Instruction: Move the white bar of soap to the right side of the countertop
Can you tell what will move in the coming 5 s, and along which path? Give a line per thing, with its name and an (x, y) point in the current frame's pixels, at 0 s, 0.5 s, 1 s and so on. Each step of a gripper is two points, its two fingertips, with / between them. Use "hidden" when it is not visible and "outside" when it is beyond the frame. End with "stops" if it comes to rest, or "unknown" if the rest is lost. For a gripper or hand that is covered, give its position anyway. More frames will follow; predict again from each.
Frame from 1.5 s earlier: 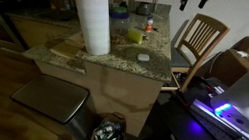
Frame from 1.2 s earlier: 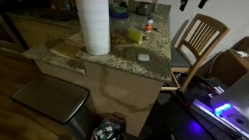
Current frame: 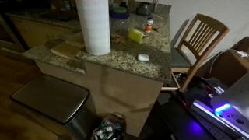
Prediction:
gripper: outside outside outside outside (184, 19)/(180, 20) (190, 37)/(186, 40) (194, 41)/(191, 46) (175, 42)/(171, 48) (170, 45)/(166, 51) (163, 39)/(160, 46) (160, 40)/(159, 47)

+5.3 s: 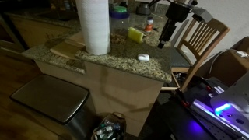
white bar of soap: (143, 58) (143, 58) (143, 58) (143, 58) (143, 57) (144, 54) (149, 43) (162, 21) (165, 18) (167, 21) (167, 27)
gripper: (160, 41)/(160, 48) (163, 42)/(167, 50) (145, 31)/(146, 42) (145, 41)/(147, 52) (143, 54)/(145, 64) (143, 58)/(144, 64) (147, 42)/(146, 46) (165, 17)/(164, 19) (165, 17)/(162, 19) (168, 23)/(164, 25) (170, 27)/(165, 28)

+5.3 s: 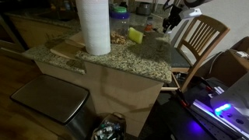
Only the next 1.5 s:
white bar of soap: (167, 31) (162, 33) (160, 34) (160, 34)
gripper: (169, 31)/(164, 32) (163, 33)/(158, 33) (161, 34)/(156, 34) (162, 32)/(156, 33)

